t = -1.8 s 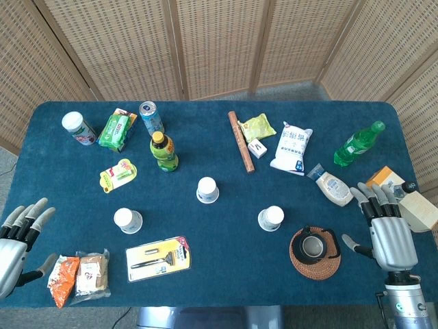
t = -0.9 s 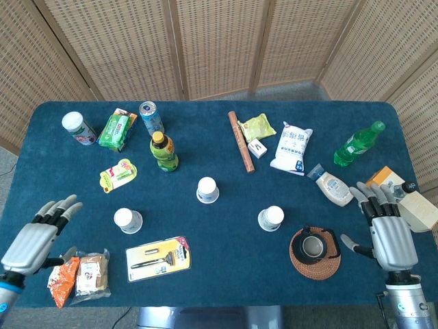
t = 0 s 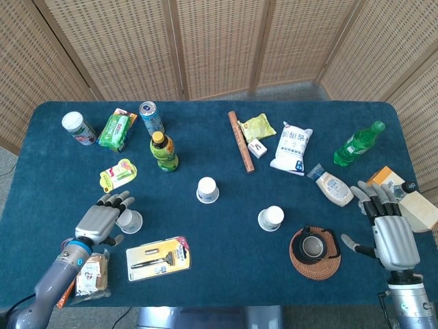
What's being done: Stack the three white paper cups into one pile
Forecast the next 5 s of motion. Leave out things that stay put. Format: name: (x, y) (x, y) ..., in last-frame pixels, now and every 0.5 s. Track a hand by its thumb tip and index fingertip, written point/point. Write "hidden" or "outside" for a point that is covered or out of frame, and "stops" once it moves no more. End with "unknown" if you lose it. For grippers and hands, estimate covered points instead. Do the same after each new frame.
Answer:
white paper cup: (128, 220) (128, 220) (128, 221) (142, 217) (166, 213) (188, 211) stops
left robot hand: (123, 236)/(133, 199) (127, 233)/(138, 197) (127, 230)/(136, 197) (140, 226)/(151, 192) (164, 222)/(175, 188) (186, 219)/(196, 187) (184, 222)/(195, 188) (172, 226)/(185, 188) (135, 238)/(147, 195) (88, 254)/(96, 206) (69, 256)/(74, 208)
right robot hand: (343, 236)/(352, 188) (342, 235)/(351, 188) (342, 236)/(351, 188) (342, 236)/(350, 188) (343, 235)/(352, 188) (345, 234)/(355, 186) (344, 235)/(354, 187) (342, 236)/(352, 188) (339, 237)/(347, 190) (331, 241)/(334, 194) (301, 243)/(293, 196)

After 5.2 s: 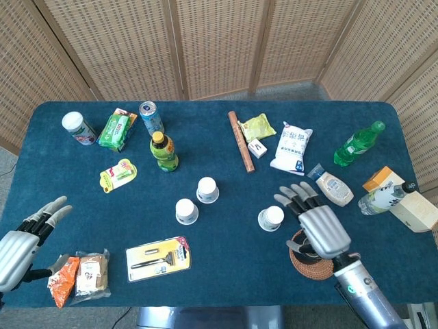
white paper cup: (271, 218) (271, 218) (271, 218) (271, 218) (271, 218) (271, 218) (265, 217) (237, 211) (207, 212) (189, 205) (184, 205)
right robot hand: (287, 243)/(275, 196) (272, 229)/(244, 184) (272, 226)/(247, 185) (268, 232)/(247, 193) (270, 231)/(251, 198) (274, 227)/(261, 203) (270, 226)/(257, 204) (243, 221)/(228, 198) (212, 223)/(196, 199) (193, 216)/(177, 192) (189, 216)/(172, 192)

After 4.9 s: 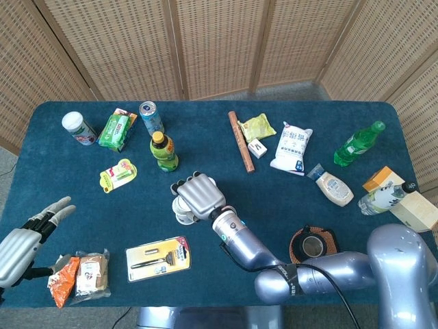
left robot hand: (69, 256)/(75, 207) (68, 256)/(73, 207) (67, 256)/(72, 206) (66, 256)/(72, 206) (69, 256)/(75, 208) (69, 255)/(74, 206) (70, 255)/(76, 207) (72, 256)/(78, 207) (74, 256)/(80, 208) (74, 256)/(80, 208) (76, 258)/(83, 210)
right robot hand: (190, 215)/(172, 191) (185, 218)/(168, 195) (188, 217)/(171, 192) (191, 222)/(166, 186) (196, 219)/(168, 184) (201, 207)/(177, 177) (206, 205)/(181, 176) (209, 203)/(187, 178) (209, 202)/(192, 181) (211, 200)/(194, 182) (217, 195)/(202, 176)

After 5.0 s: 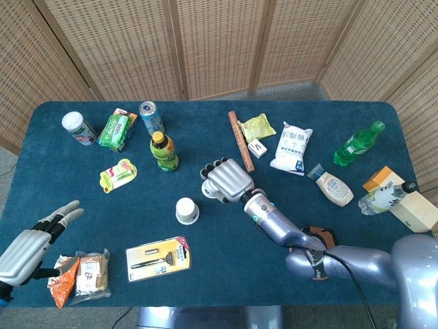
white paper cup: (214, 186) (204, 198) (192, 205) (185, 206) (187, 208) stops
left robot hand: (76, 258)/(83, 210) (75, 259)/(83, 210) (74, 259)/(81, 210) (72, 258)/(79, 210) (71, 258)/(77, 209) (70, 258)/(76, 208) (69, 257)/(75, 209) (71, 260)/(77, 211) (72, 261)/(79, 213) (68, 258)/(71, 210) (62, 254)/(63, 206)
right robot hand: (217, 195)/(202, 176) (206, 208)/(189, 188) (194, 217)/(175, 196) (188, 217)/(168, 195) (190, 217)/(170, 196) (192, 225)/(165, 195) (198, 218)/(171, 185) (233, 194)/(216, 160) (287, 198)/(282, 159) (329, 213)/(334, 171) (344, 222)/(352, 180)

